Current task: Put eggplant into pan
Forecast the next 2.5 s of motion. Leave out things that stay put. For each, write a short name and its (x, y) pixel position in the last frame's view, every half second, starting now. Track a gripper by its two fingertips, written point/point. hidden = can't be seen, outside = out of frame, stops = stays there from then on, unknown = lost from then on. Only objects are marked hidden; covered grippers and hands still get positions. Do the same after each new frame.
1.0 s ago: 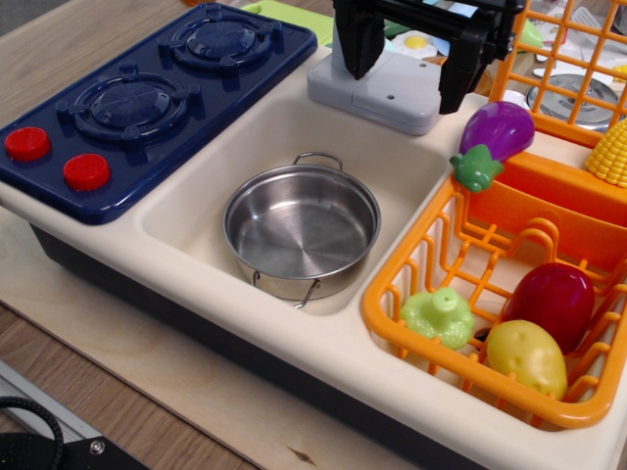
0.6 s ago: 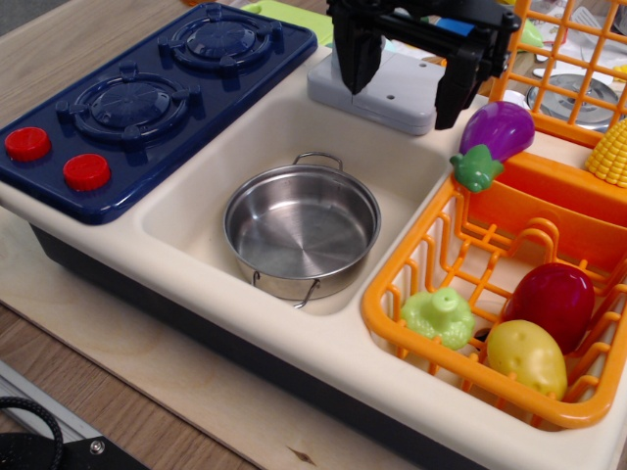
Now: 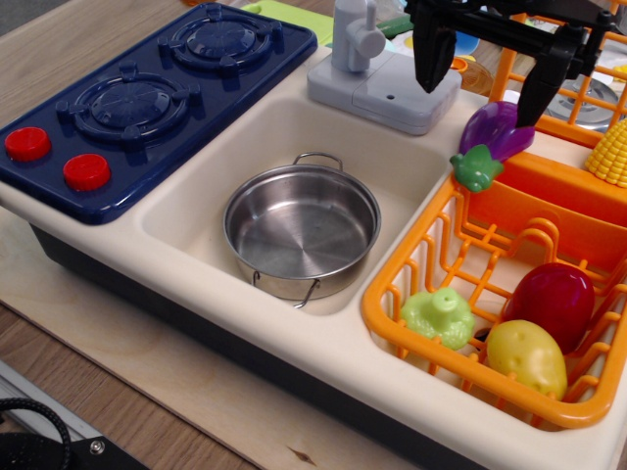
purple toy eggplant: (494, 142) (494, 142) (494, 142) (479, 143) (410, 137) (331, 145)
black robot gripper: (428, 92)/(523, 127) (434, 135)/(521, 165) (446, 171)/(510, 192) (430, 171)/(493, 193) (362, 164)/(423, 187) (287, 172)/(344, 195)

